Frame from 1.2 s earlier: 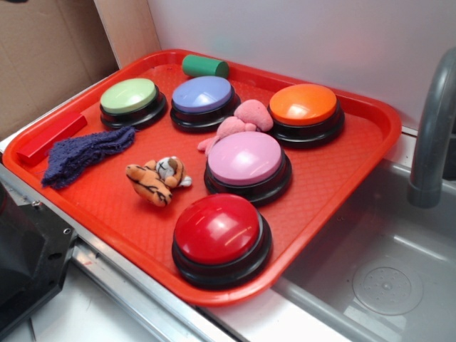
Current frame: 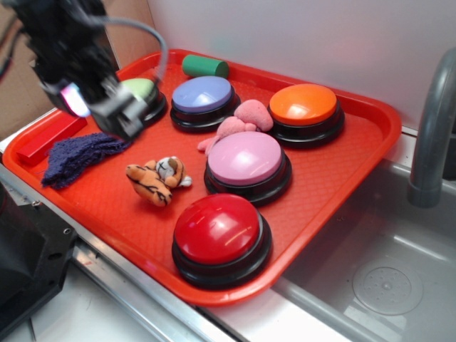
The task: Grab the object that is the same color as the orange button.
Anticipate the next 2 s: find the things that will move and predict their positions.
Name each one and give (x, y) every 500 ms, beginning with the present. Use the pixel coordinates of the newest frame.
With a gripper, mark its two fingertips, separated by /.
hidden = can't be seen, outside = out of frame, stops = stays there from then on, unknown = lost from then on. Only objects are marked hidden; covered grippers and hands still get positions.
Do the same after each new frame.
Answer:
orange tiger plush toy: (157, 181) (157, 181) (157, 181) (153, 182) (141, 169)
robot's right gripper: (88, 115)/(127, 130) (139, 162)/(178, 179) (140, 183)/(178, 198) (143, 190)/(173, 199) (133, 175)/(156, 181)

